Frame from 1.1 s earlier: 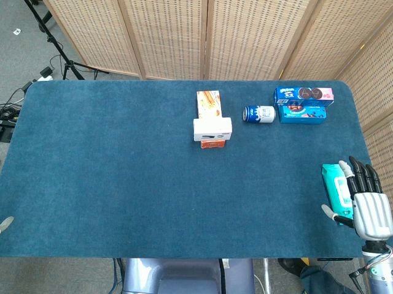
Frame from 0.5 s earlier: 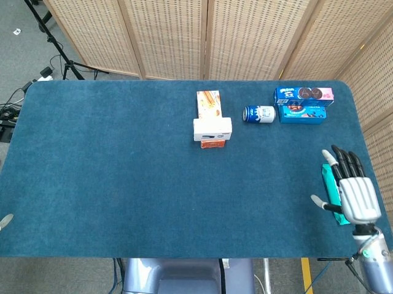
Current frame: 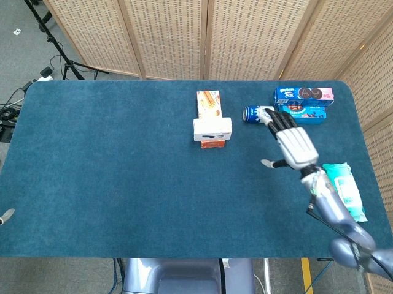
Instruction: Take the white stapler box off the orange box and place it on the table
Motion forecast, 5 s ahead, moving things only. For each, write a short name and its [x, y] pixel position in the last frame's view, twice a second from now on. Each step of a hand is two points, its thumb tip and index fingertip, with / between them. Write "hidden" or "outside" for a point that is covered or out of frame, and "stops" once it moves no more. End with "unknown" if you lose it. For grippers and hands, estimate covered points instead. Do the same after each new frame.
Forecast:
white stapler box: [212, 129] [212, 129] [212, 129] [207, 125] [239, 143] [268, 181] [267, 196] [264, 189] [263, 184] [263, 184] [259, 187]
left robot hand: [14, 210]/[0, 163] [14, 205]/[0, 159] [14, 202]/[0, 157] [15, 202]/[0, 157] [20, 206]/[0, 161] [23, 211]/[1, 166] stops
right robot hand: [262, 161]/[260, 116] [232, 151]/[226, 110] [221, 142]/[221, 113] [215, 133]/[217, 111] [249, 153]/[246, 129] [276, 188]/[274, 167] [275, 201]/[273, 180] [274, 196]/[269, 164] [274, 195]/[267, 159] [271, 194]/[264, 168] [267, 196]/[263, 174]

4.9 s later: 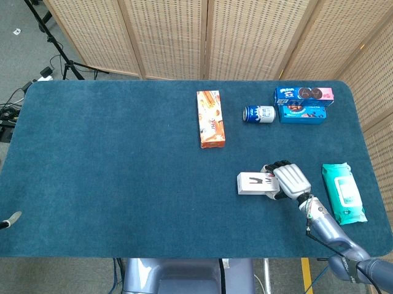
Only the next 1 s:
white stapler box: [259, 184] [262, 199] [259, 204]
right robot hand: [266, 193]/[262, 171] [270, 206]/[266, 185] [268, 209]/[261, 190]

